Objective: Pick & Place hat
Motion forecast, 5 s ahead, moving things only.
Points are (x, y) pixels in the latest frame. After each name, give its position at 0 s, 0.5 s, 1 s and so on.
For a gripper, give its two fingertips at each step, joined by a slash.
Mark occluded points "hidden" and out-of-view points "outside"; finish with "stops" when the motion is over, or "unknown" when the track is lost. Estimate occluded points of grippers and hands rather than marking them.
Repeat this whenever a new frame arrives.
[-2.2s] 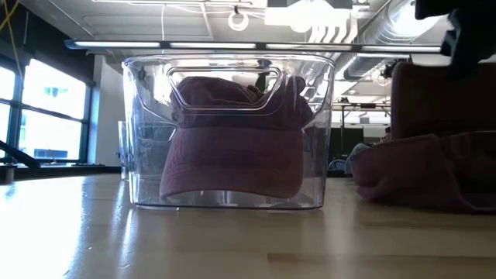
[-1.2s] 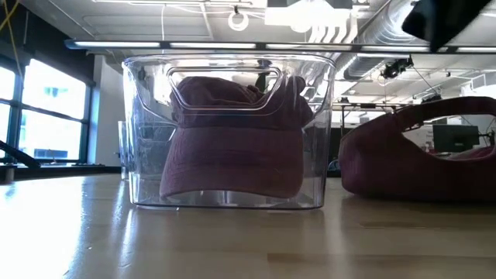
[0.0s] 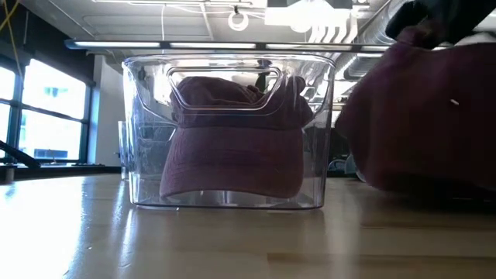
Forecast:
maroon baseball cap: (430, 118) (428, 144) (432, 148) (436, 150) (436, 149) (436, 150) (439, 162) (442, 172) (439, 170) (433, 157) (423, 122)
robot's right gripper: (451, 40)/(447, 43) (412, 104)/(410, 104) (424, 138)/(421, 133) (443, 116)/(441, 117) (422, 67)/(412, 85) (490, 136)/(487, 137) (422, 156)/(422, 156) outside/(479, 142) outside/(468, 189) (478, 124)/(475, 125) (457, 71)/(456, 73)

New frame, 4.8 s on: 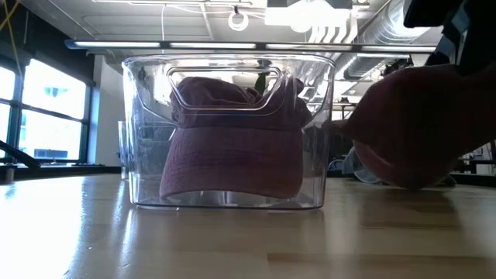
maroon baseball cap: (425, 124) (422, 118) (415, 107) (424, 104) (429, 110) (413, 123) (407, 123) (402, 124) (401, 123) (405, 122) (408, 121)
clear plastic bin: (228, 131) (228, 131) (236, 134) (242, 132) (246, 132) (241, 137) stops
maroon baseball cap: (236, 138) (236, 138) (238, 139) (247, 140) (257, 141) (253, 143) stops
robot's left gripper: outside outside (392, 19)/(400, 44) (406, 51)/(406, 52) (415, 63)/(415, 63) (344, 64)/(345, 64) (341, 69)/(341, 69) (347, 72)/(347, 73) (379, 68)/(379, 68) (391, 53)/(371, 65) (423, 40)/(446, 54)
robot's right gripper: (461, 78)/(460, 79) (464, 68)/(464, 69) (452, 39)/(451, 41) (441, 31)/(430, 45) (459, 39)/(436, 59) outside (471, 45)/(460, 47) (400, 92)/(393, 86) (449, 92)/(445, 92) outside outside

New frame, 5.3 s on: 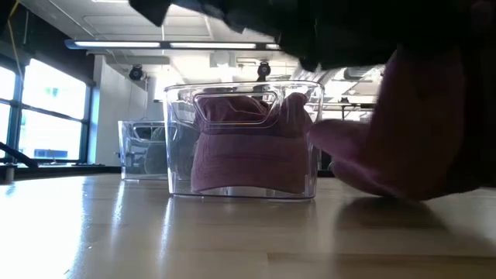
maroon baseball cap: (411, 120) (389, 97) (368, 74) (273, 16) (266, 61) (259, 107) (258, 127) (257, 132) (261, 134) (262, 135) (257, 139)
robot's left gripper: (430, 53)/(465, 33) outside outside outside outside (241, 42)/(241, 42) (243, 69)/(242, 69) (201, 51)/(198, 49) (209, 112)/(209, 112) (208, 90)/(208, 91) (221, 115)/(221, 115)
robot's right gripper: outside (491, 3)/(467, 17) outside outside outside outside outside (318, 31)/(315, 46) (282, 91)/(282, 91) (319, 59)/(319, 59) (300, 97)/(301, 97)

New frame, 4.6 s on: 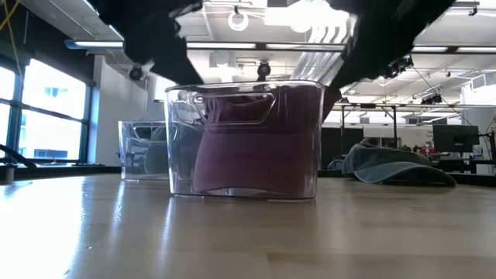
maroon baseball cap: (262, 135) (256, 139) stops
clear plastic bin: (244, 140) (236, 139) (229, 139) stops
maroon baseball cap: (253, 146) (249, 148) (244, 149) stops
dark green baseball cap: (394, 166) (394, 166) (394, 166) (394, 166) (394, 166) (394, 166) (390, 164) (389, 158) (344, 101) (310, 43) hidden
robot's left gripper: (208, 89)/(208, 90) (220, 118)/(220, 118) (203, 63)/(203, 63) (127, 81)/(127, 82) (118, 93)/(117, 93) (118, 93)/(118, 93) (118, 93)/(118, 93) (118, 93)/(118, 93) (123, 89)/(123, 89) (129, 49)/(129, 49) outside
robot's right gripper: (328, 87)/(328, 87) (303, 107)/(303, 107) (331, 72)/(331, 72) (402, 124)/(401, 124) (411, 162)/(402, 151) (395, 166)/(389, 151) (395, 173)/(390, 156) (392, 147)/(392, 145) (365, 63)/(365, 63) outside outside

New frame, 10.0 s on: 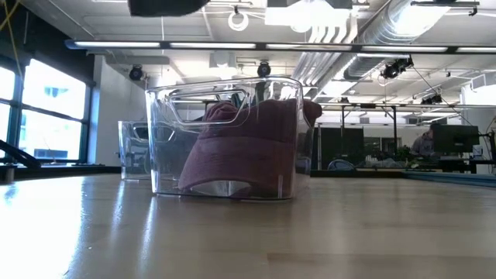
dark green baseball cap: (167, 2) hidden hidden hidden hidden hidden (227, 14) (206, 50) (180, 85) (169, 105) (174, 121)
robot's left gripper: outside outside outside outside outside outside outside (218, 7)/(218, 8) (184, 43)/(184, 43) (175, 69)/(175, 69) (183, 97)/(183, 98)

